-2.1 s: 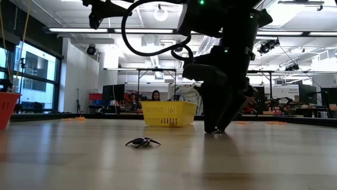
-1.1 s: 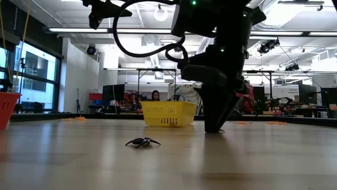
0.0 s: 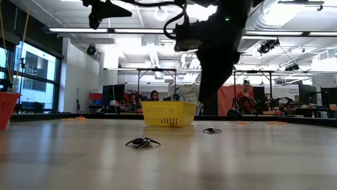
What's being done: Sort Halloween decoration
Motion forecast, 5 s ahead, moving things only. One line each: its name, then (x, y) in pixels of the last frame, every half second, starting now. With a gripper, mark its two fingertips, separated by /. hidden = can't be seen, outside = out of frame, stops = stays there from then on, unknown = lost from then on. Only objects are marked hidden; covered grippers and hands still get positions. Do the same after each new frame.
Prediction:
black toy spider: (212, 130) (212, 130) (212, 130) (212, 130) (213, 130) (213, 130) (212, 130) (211, 131) (210, 131) (213, 131) (211, 123)
robot's right gripper: (202, 101)/(204, 103) (226, 108)/(207, 107) (229, 132)/(204, 127) (225, 142)/(210, 138) (222, 141)/(216, 139) (215, 117)/(213, 117) (215, 108)/(214, 109) (209, 118)/(201, 119) (202, 130)/(204, 129) (206, 133)/(211, 132) (205, 126)/(205, 126)

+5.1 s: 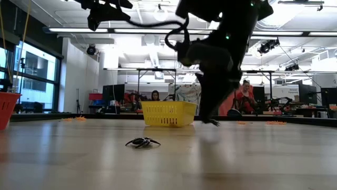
black toy spider: (210, 121) (200, 75) (226, 46) hidden hidden hidden hidden hidden hidden hidden hidden
robot's left gripper: (130, 18)/(132, 8) (130, 18)/(132, 8) (130, 18)/(132, 9) outside outside outside (137, 20)/(138, 13) (138, 42)/(140, 36) (140, 49)/(142, 43) stops
robot's right gripper: (201, 120)/(201, 120) (197, 74)/(197, 74) (228, 46)/(228, 46) (196, 16)/(196, 16) outside outside outside outside outside outside outside

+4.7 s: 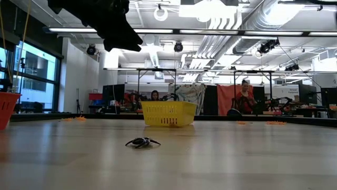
black toy spider: (143, 142) (143, 142) (143, 142) (143, 142) (143, 142) (152, 142) (174, 142) (180, 140) stops
robot's left gripper: (141, 49)/(142, 43) (141, 49)/(143, 43) (142, 46)/(144, 38) (142, 39)/(144, 27) outside outside (119, 1)/outside (117, 14)/outside (117, 14)/(116, 0) stops
robot's right gripper: outside outside outside outside/(203, 24) (162, 69)/(150, 80) (161, 147)/(145, 140) (165, 146)/(148, 138) (190, 99)/(172, 102) (197, 131)/(175, 127) (203, 155)/(180, 147) (185, 149)/(182, 147)

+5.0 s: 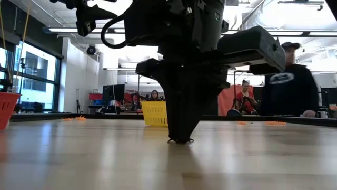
black toy spider: (181, 140) (180, 140) (180, 140) (180, 140) (180, 140) (180, 140) (178, 140) (183, 133) (191, 127) (194, 127) (194, 127)
robot's left gripper: (116, 16)/(116, 2) (116, 16)/(116, 2) (121, 15)/(120, 1) (142, 68)/(142, 64) (163, 141)/(163, 141) (171, 142)/(171, 142) (168, 144)/(168, 144) (167, 144)/(167, 144) (167, 144)/(167, 144) (142, 84)/(142, 84) (143, 37)/(143, 37)
robot's right gripper: (185, 149)/(182, 147) (166, 113)/(166, 113) (222, 77)/(222, 77) (245, 40)/(245, 40) (205, 102)/(205, 102) (207, 146)/(207, 146) (185, 146)/(185, 146) (174, 135)/(174, 135) (161, 104)/(161, 104) (217, 71)/(217, 71) (206, 99)/(217, 109)

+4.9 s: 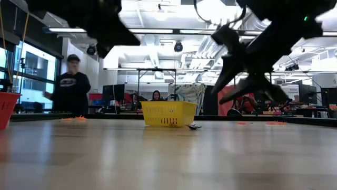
robot's left gripper: (141, 43)/(141, 43) (144, 43)/(144, 43) (143, 46)/(143, 46) (142, 48)/(142, 48) (142, 48)/(142, 48) (141, 47)/(141, 47) (135, 15)/(135, 15) (135, 16)/(135, 16) (135, 16)/(135, 16) (136, 18)/(136, 18) (134, 21)/(134, 21)
robot's right gripper: (211, 96)/(218, 103) (192, 106)/(208, 118) (186, 121)/(202, 132) (189, 124)/(205, 134) (201, 132)/(203, 133) (204, 128)/(204, 128) (192, 41)/(192, 41) (202, 105)/(209, 110) (198, 122)/(209, 128) (198, 124)/(209, 130) (198, 127)/(210, 133)

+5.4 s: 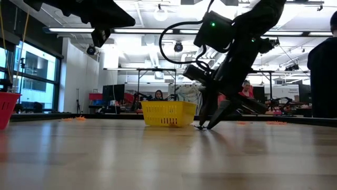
black toy spider: (201, 127) (203, 127) (214, 83) hidden hidden hidden hidden hidden hidden hidden hidden
robot's left gripper: (135, 23)/(135, 23) (134, 25)/(134, 25) (117, 20)/(117, 20) outside outside outside (128, 2)/(128, 2) (128, 3)/(128, 3) stops
robot's right gripper: (203, 130)/(209, 133) (208, 130)/(208, 130) (212, 85)/(212, 85) (186, 2)/(186, 2) outside outside outside outside outside outside outside

